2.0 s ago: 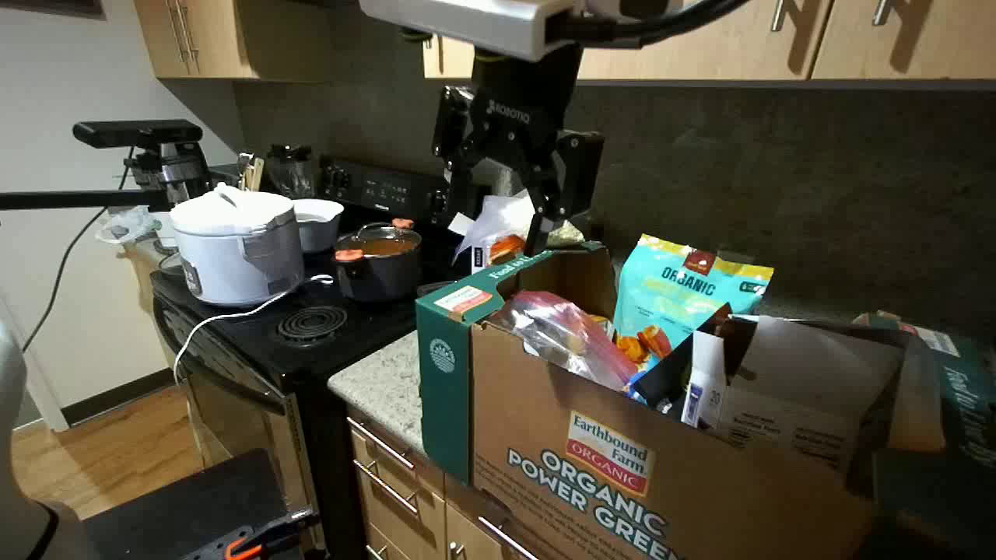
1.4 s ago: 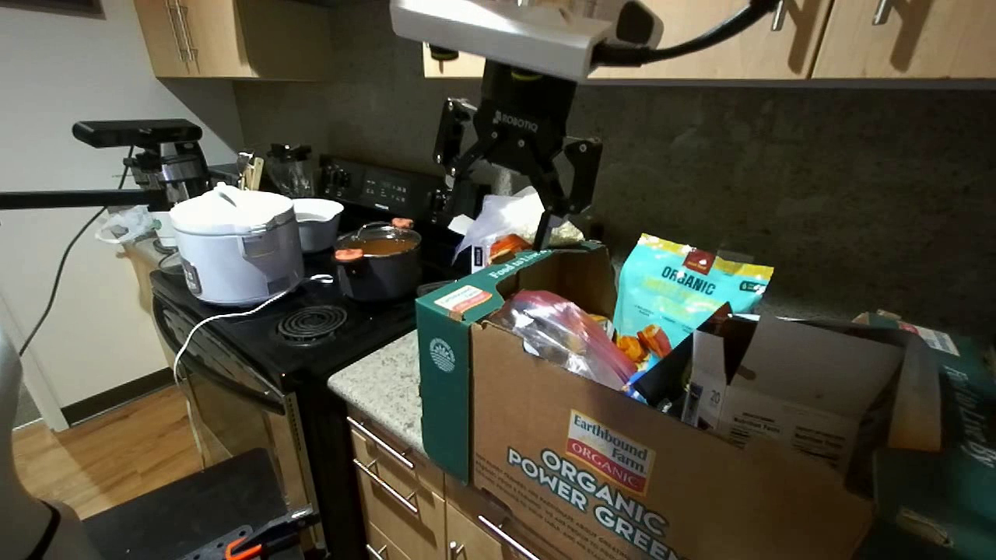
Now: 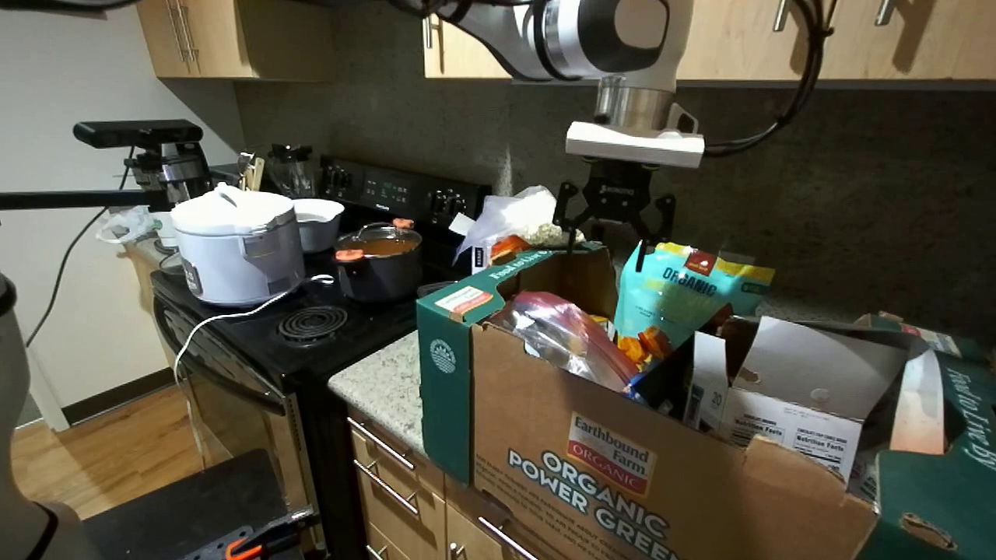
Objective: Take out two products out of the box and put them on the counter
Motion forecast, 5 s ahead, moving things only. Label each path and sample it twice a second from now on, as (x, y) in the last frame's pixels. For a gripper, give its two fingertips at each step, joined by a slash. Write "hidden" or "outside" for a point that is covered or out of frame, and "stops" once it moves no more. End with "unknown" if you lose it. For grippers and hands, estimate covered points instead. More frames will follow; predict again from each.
black snack bag: (669, 414) (669, 414) (669, 414) (669, 414) (669, 414) (669, 409) (665, 385) (662, 360) (657, 339) (648, 328) (639, 317)
small blue snack pouch: (641, 404) (641, 404) (641, 404) (641, 405) (641, 407) hidden hidden hidden hidden hidden (587, 288)
gripper: (635, 269)/(573, 259) (692, 283)/(627, 283) (702, 336)/(634, 332) (698, 347)/(630, 341) (701, 362)/(638, 355) (715, 369)/(683, 367) (721, 363)/(719, 363) (693, 334)/(691, 335) (651, 288)/(649, 288) (628, 256)/(626, 256) (620, 230)/(618, 231)

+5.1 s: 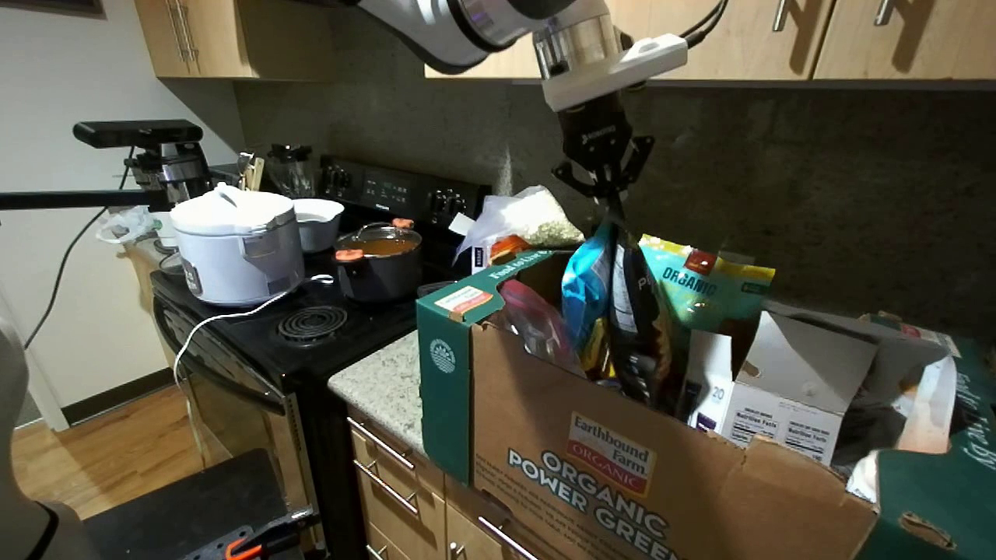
black snack bag: (637, 314) (602, 243) (574, 182) (528, 143) (487, 136) (468, 155) (449, 173) (432, 195) (416, 221) (400, 246) (414, 278)
small blue snack pouch: (587, 288) (567, 218) (542, 161) (496, 125) (455, 117) (437, 134) (420, 150) (406, 177) (397, 209) (387, 242) (406, 280)
gripper: (618, 218)/(616, 219) (601, 150)/(600, 151) (576, 98)/(575, 99) (518, 62)/(517, 63) (474, 54)/(473, 55) (474, 58)/(473, 59) (453, 100)/(452, 101) (403, 115)/(402, 115) (391, 149)/(390, 150) (394, 190)/(393, 191) (413, 228)/(412, 229)

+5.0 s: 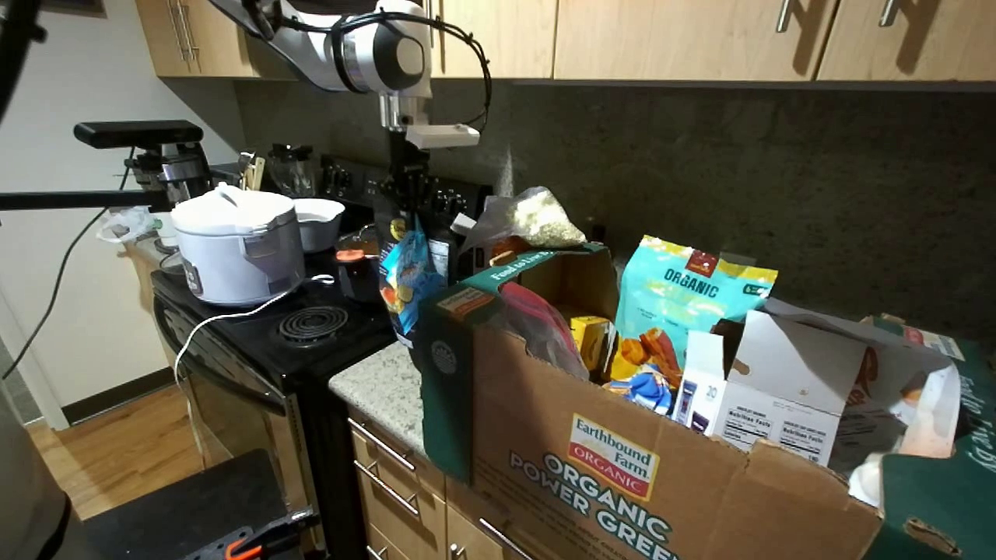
black snack bag: (414, 278) (424, 303) (436, 308) (446, 308) stops
small blue snack pouch: (406, 280) (422, 308) (436, 315) (446, 314) (452, 312) (452, 312) (437, 332) (416, 367) (392, 414) stops
gripper: (413, 228)/(412, 229) (428, 261)/(427, 261) (446, 270)/(445, 270) (455, 265)/(455, 265) (463, 259)/(462, 259) (466, 260)/(465, 260) (475, 258)/(465, 264) (481, 250)/(460, 263) (483, 248)/(463, 261) (483, 234)/(463, 248) (466, 213)/(450, 227)

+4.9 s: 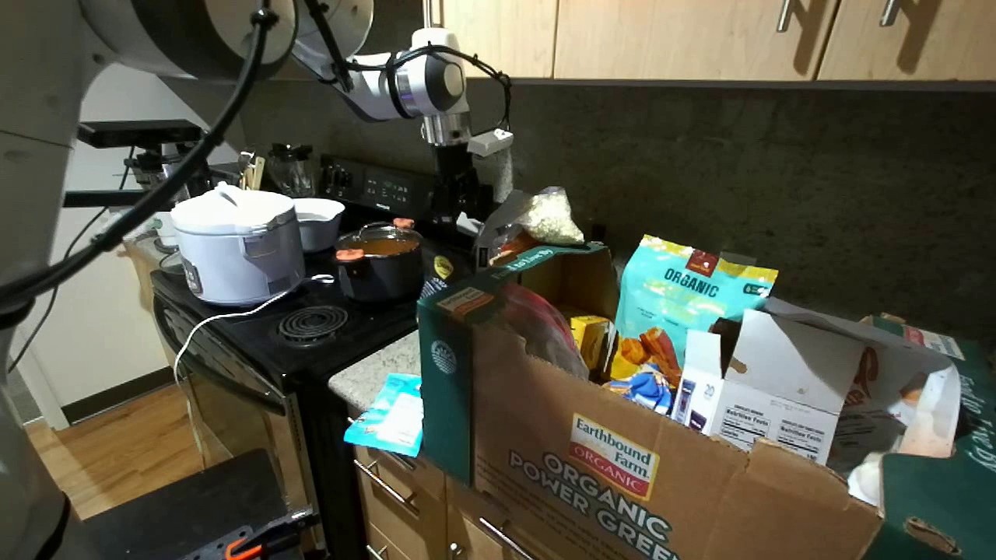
gripper: (471, 218)/(454, 231) (451, 204)/(438, 217) (431, 192)/(417, 204) (431, 191)/(417, 203) (400, 202)/(381, 213) (362, 228)/(336, 237) (343, 264)/(310, 275) (342, 301)/(304, 320) (341, 335)/(301, 363) (361, 351)/(325, 382) (357, 358)/(320, 389)

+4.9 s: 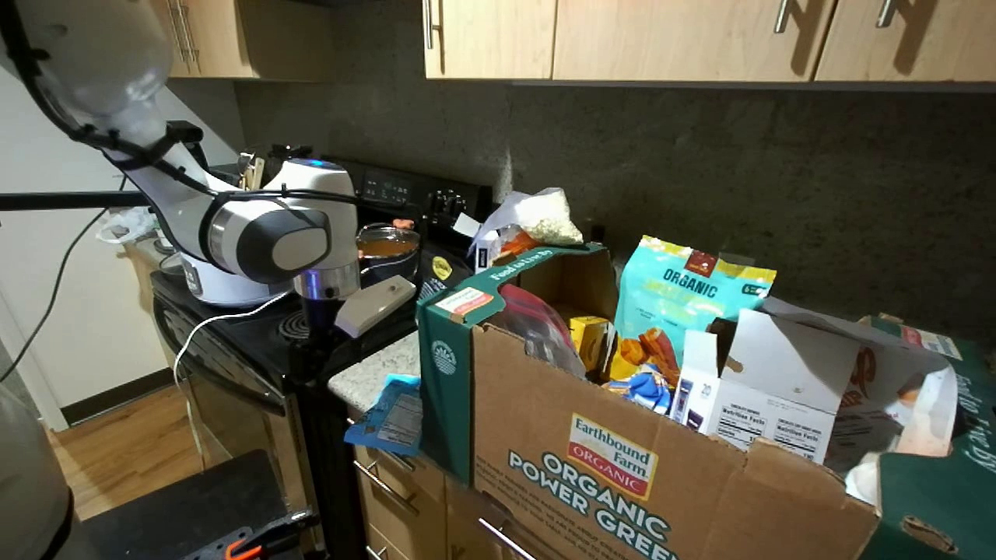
gripper: (357, 358)/(320, 389) (361, 363)/(326, 395) (367, 380)/(334, 411) (383, 385)/(354, 417) (385, 389)/(357, 420) (384, 398)/(362, 423) (382, 403)/(367, 421) (385, 399)/(371, 415) (392, 393)/(391, 393) (403, 384)/(403, 384) (405, 374)/(405, 374)

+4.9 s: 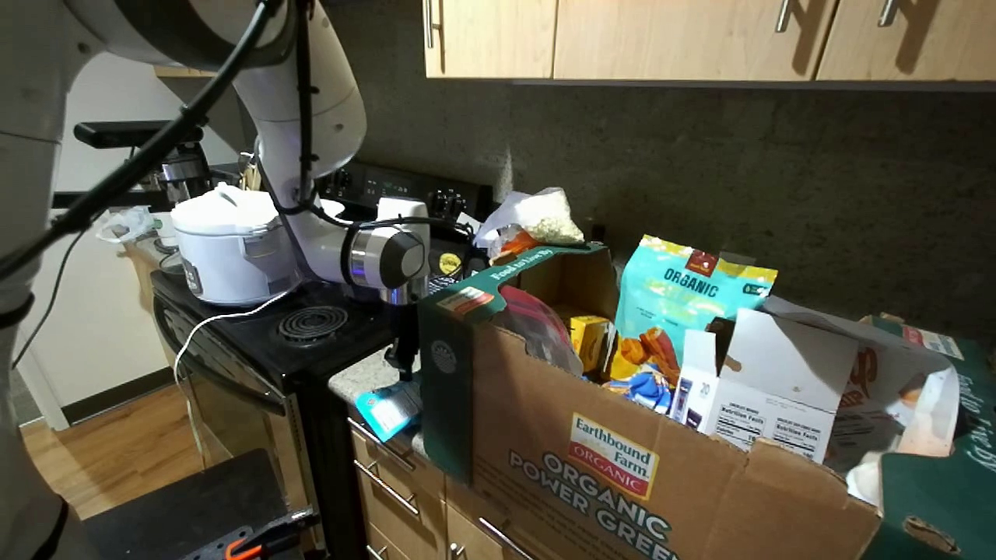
small blue snack pouch: (400, 403) (398, 404) (398, 404) (398, 404) (398, 404) (398, 404) (398, 404) (398, 404) (400, 402) (405, 391) (411, 381)
gripper: (407, 377)/(407, 378) (383, 360)/(378, 368) (351, 379)/(335, 399) (347, 392)/(332, 419) (334, 404)/(329, 427) (331, 399)/(336, 417) (326, 409)/(337, 421) (340, 411)/(355, 417) (361, 410)/(375, 416) (373, 414)/(378, 416) (382, 398)/(382, 398)

